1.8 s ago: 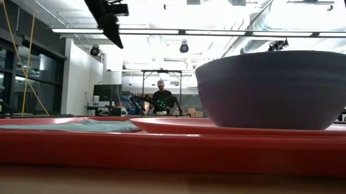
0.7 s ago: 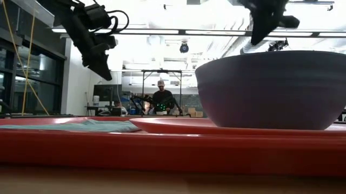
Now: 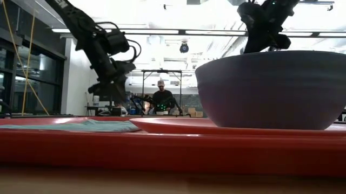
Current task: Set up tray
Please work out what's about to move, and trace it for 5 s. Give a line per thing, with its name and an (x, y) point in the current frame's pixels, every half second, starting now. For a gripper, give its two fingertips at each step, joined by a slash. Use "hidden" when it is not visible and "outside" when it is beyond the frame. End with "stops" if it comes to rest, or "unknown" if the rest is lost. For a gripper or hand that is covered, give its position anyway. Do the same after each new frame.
black-handled knife: hidden hidden hidden hidden hidden hidden hidden hidden hidden (119, 83) (100, 75)
robot's left gripper: (122, 104)/(127, 101) (132, 101)/(136, 99) (129, 103)/(140, 96) (133, 105)/(141, 102) (136, 113)/(147, 110) (137, 117)/(148, 115) (132, 126)/(143, 126) (133, 126)/(135, 126) (131, 116)/(132, 116) (117, 75)/(119, 74) (103, 27)/(104, 24)
robot's right gripper: (244, 59)/(244, 59) (244, 59)/(244, 59) (244, 59)/(244, 59) (249, 56)/(249, 56) (253, 45)/(253, 45) stops

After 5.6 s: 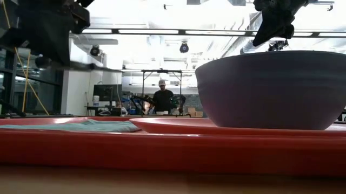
black-handled knife: (77, 66) (82, 82) (86, 94) (78, 77) (86, 74) (85, 84) (79, 96) (77, 106) (75, 115) (76, 116) (78, 117)
robot's left gripper: (64, 66)/(68, 63) (67, 88)/(72, 85) (75, 96)/(79, 93) (67, 79)/(72, 76) (77, 61)/(84, 60) (81, 97)/(88, 97) (73, 97)/(81, 96) (69, 112)/(77, 112) (73, 115)/(80, 115) (77, 116)/(84, 116) (71, 116)/(87, 117)
robot's right gripper: (254, 44)/(254, 44) (254, 44)/(254, 44) (255, 42)/(255, 42) (257, 39)/(257, 39) (258, 37)/(258, 37) (261, 36)/(261, 36) (263, 34)/(263, 34) stops

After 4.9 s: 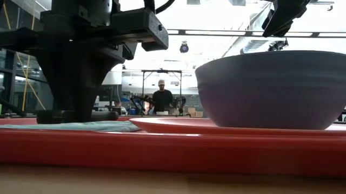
black-handled knife: (77, 116) (79, 121) (81, 126) stops
robot's left gripper: (74, 116)/(83, 116) (70, 116)/(91, 117) (95, 83)/(108, 82) (164, 56)/(169, 55) (191, 75)/(193, 74) (196, 105)/(203, 104) (199, 118)/(206, 118) (199, 121)/(206, 122) (199, 127)/(203, 127) (199, 128)/(200, 128) (191, 100)/(192, 100)

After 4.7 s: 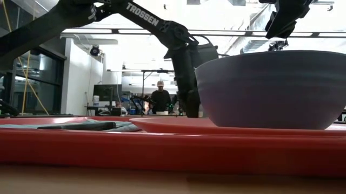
grey-handled fork: hidden hidden (122, 39) (77, 52) (61, 94) (58, 115) (64, 123) (70, 124) (71, 107) (69, 101) (67, 111)
robot's left gripper: (195, 124)/(195, 124) (181, 83)/(181, 82) (136, 43)/(136, 43) (91, 57)/(92, 57) (77, 96)/(78, 96) (76, 123)/(77, 123) (80, 129)/(81, 129) (88, 123)/(89, 123) (87, 111)/(87, 111) (83, 103)/(84, 103) (82, 109)/(83, 109)
robot's right gripper: (268, 36)/(268, 36) (269, 37)/(269, 37) (269, 36)/(269, 36) (273, 32)/(273, 32) (273, 32)/(273, 32) (276, 31)/(276, 31) (277, 30)/(277, 30) (276, 30)/(276, 30) (277, 30)/(277, 30) (280, 29)/(280, 29) (281, 28)/(281, 28)

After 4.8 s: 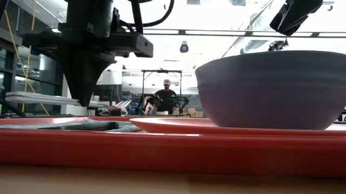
black-handled knife: (83, 127) (84, 127) (90, 127) (96, 127) (99, 127) stops
grey-handled fork: (67, 101) (68, 126) hidden hidden hidden hidden hidden hidden hidden hidden hidden
robot's left gripper: (83, 103)/(84, 103) (85, 128)/(86, 128) (88, 129)/(96, 130) (94, 126)/(107, 127) (101, 87)/(112, 87) (122, 41)/(130, 41) (100, 37)/(106, 37) (75, 83)/(81, 82) (57, 103)/(74, 102) (46, 109)/(63, 110) (46, 120)/(61, 123)
robot's right gripper: (281, 28)/(281, 28) (282, 28)/(282, 28) (282, 28)/(282, 28) (281, 28)/(281, 28) (281, 28)/(281, 28) (281, 28)/(281, 28) (286, 28)/(286, 28) (280, 31)/(280, 31) (277, 32)/(277, 32) (270, 28)/(270, 28) (269, 28)/(269, 28)

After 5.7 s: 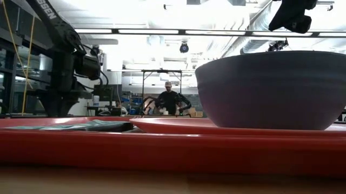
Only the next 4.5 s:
green-handled spoon: hidden hidden hidden (75, 63) (59, 12) hidden hidden hidden hidden (104, 10)
robot's left gripper: (52, 124)/(61, 125) (53, 124)/(56, 125) (73, 106)/(76, 104) (66, 66)/(68, 63) (57, 3)/outside outside outside outside outside outside

